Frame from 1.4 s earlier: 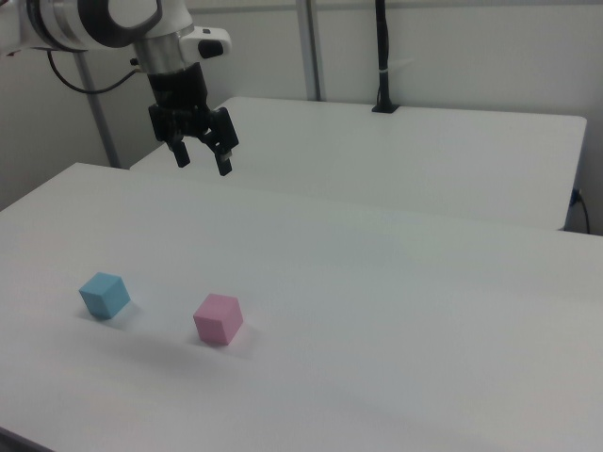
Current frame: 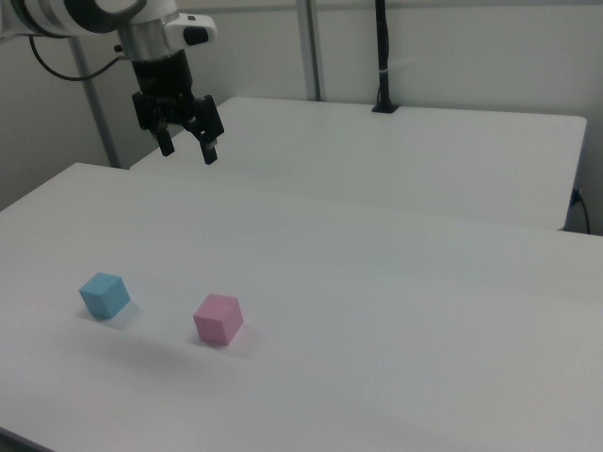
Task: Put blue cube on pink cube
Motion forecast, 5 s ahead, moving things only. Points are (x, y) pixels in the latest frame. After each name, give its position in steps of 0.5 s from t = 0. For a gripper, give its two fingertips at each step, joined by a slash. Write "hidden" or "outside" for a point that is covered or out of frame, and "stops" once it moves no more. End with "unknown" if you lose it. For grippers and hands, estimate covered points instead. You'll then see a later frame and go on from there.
blue cube: (105, 296) (105, 296) (105, 296) (105, 296) (105, 296) (105, 296) (105, 296) (104, 287) (103, 278) (105, 267) (138, 239)
gripper: (209, 161)/(170, 154) (205, 162)/(166, 154) (190, 167)/(150, 159) (147, 191)/(105, 186) (105, 226)/(66, 221) (109, 259)/(73, 253) (113, 281)/(79, 275) (114, 292)/(81, 286) (108, 295)/(88, 291) (108, 267)/(87, 265) (115, 223)/(92, 221)

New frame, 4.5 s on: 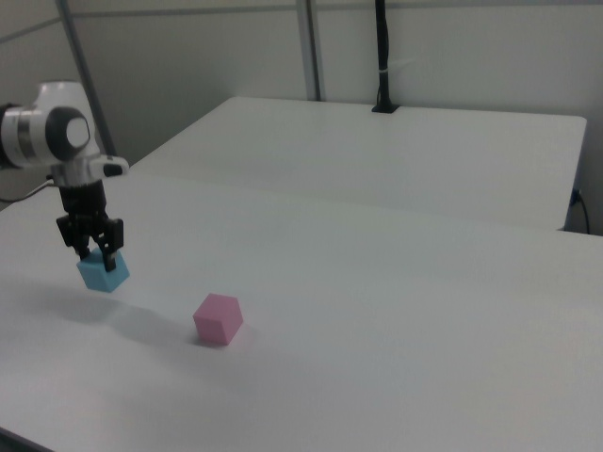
blue cube: (103, 269) (136, 241) (169, 213) (186, 227) (200, 251) (206, 262) (213, 276) (214, 287) (208, 291) stops
gripper: (108, 272)/(87, 269) (113, 225)/(91, 223) (171, 209)/(148, 206) (221, 212)/(197, 209) (211, 252)/(184, 248) (214, 260)/(187, 256) (222, 279)/(197, 274) (222, 287)/(198, 282) (215, 292)/(191, 287) (221, 290)/(182, 283) (228, 269)/(190, 261)

